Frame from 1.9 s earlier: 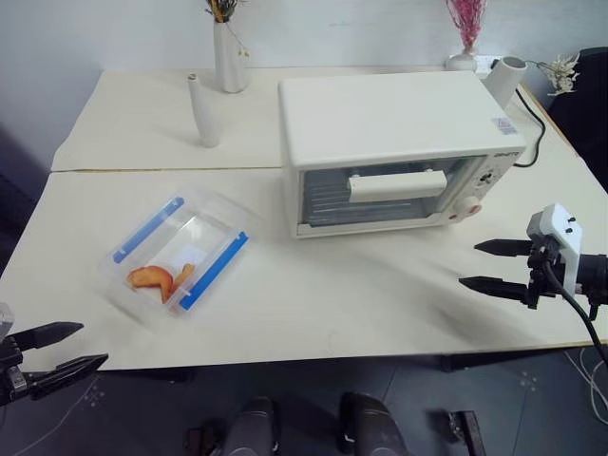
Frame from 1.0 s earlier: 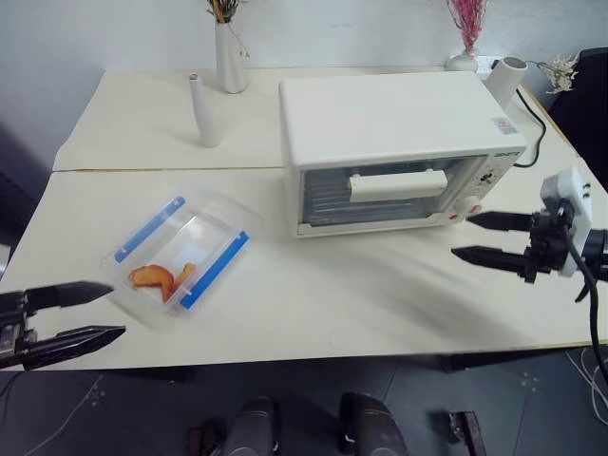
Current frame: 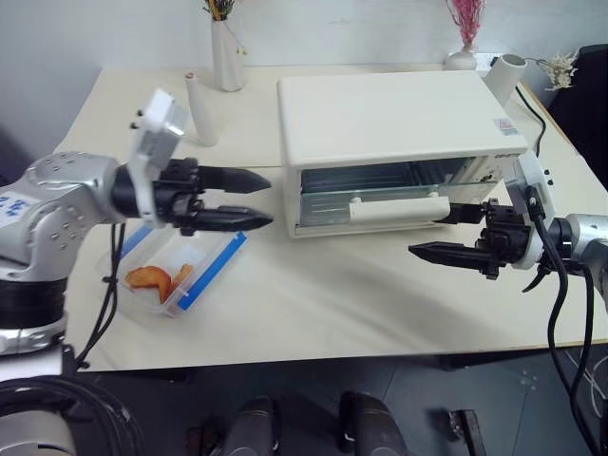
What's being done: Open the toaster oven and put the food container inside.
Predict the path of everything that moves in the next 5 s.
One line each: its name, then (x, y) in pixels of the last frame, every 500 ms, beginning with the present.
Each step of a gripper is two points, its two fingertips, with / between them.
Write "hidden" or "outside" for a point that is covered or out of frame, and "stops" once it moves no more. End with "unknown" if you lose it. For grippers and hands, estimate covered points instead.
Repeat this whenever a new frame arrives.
clear food container with blue clips: (181, 251) (181, 251) (181, 251) (181, 251) (181, 251) (181, 251) (187, 247) (188, 245) (189, 255) (194, 270) (241, 280)
glass oven door with white handle: (385, 208) (391, 215) (391, 234) (388, 253) (378, 267) (380, 275) stops
white toaster oven: (395, 151) (403, 152) (405, 153) (406, 154) (402, 153) (409, 155) stops
left gripper: (272, 184)/(274, 219) (328, 168)/(328, 171) (330, 211)/(331, 214) (328, 239)/(329, 244) (308, 230)/(310, 242) (210, 191)/(237, 223) (165, 234)/(169, 272) (146, 262)/(143, 285) (147, 270)/(146, 278) (147, 265)/(145, 272) (197, 250)/(195, 255)
right gripper: (424, 215)/(408, 249) (426, 227)/(405, 259) (451, 248)/(432, 282) (471, 259)/(454, 299) (455, 235)/(442, 281) (427, 214)/(420, 259) (405, 208)/(402, 253) (402, 209)/(400, 253) (412, 212)/(407, 256) (420, 213)/(414, 254) (441, 219)/(431, 257)

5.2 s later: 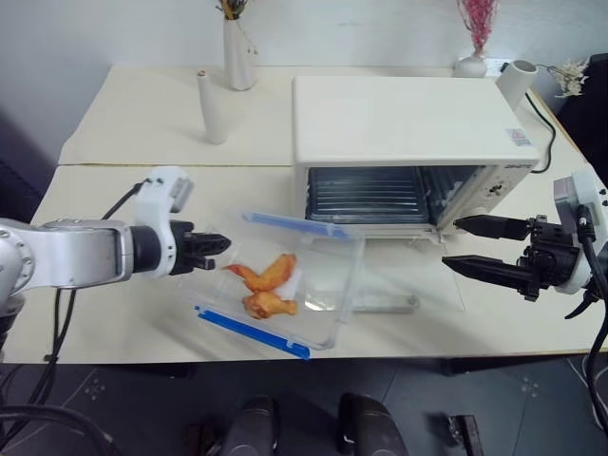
clear food container with blue clips: (272, 283) (336, 295) (351, 286) (354, 287) (353, 283) (347, 281) (346, 281) (346, 281) (349, 277) (356, 267) (367, 247)
left gripper: (231, 241)/(228, 246) (295, 243)/(292, 248) (311, 236)/(308, 241) (314, 232)/(311, 238) (313, 224)/(311, 230) (299, 207)/(297, 211) (276, 190)/(275, 194) (262, 259)/(261, 262) (261, 292)/(259, 295) (273, 288)/(271, 291) (291, 285)/(290, 288)
right gripper: (453, 222)/(441, 259) (481, 227)/(464, 264) (483, 233)/(464, 269) (481, 233)/(461, 269) (477, 234)/(457, 269) (479, 232)/(461, 263) (463, 241)/(459, 255) (402, 342)/(402, 346) (378, 373)/(378, 378) (384, 337)/(384, 341) (391, 300)/(391, 303)

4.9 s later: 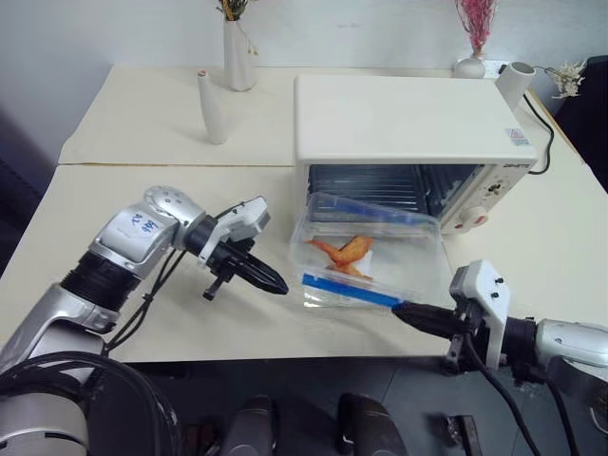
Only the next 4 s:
clear food container with blue clips: (367, 253) (369, 227) (372, 200) (372, 180) (370, 176) (368, 172) stops
glass oven door with white handle: (380, 275) (378, 274) (376, 273) (374, 273) (374, 273) (374, 273) (377, 257) (385, 217) (389, 194)
left gripper: (289, 290)/(287, 293) (302, 266)/(300, 269) (315, 242)/(314, 245) (314, 222)/(313, 225) (283, 220)/(279, 239) (252, 218)/(245, 254) (240, 215)/(230, 257) (243, 208)/(234, 253) (241, 203)/(236, 248)
right gripper: (391, 307)/(391, 311) (391, 271)/(391, 274) (390, 234)/(390, 238) (382, 209)/(382, 213) (411, 253)/(411, 257) (441, 298)/(441, 301) (453, 300)/(452, 303) (465, 250)/(463, 254) (490, 225)/(479, 237)

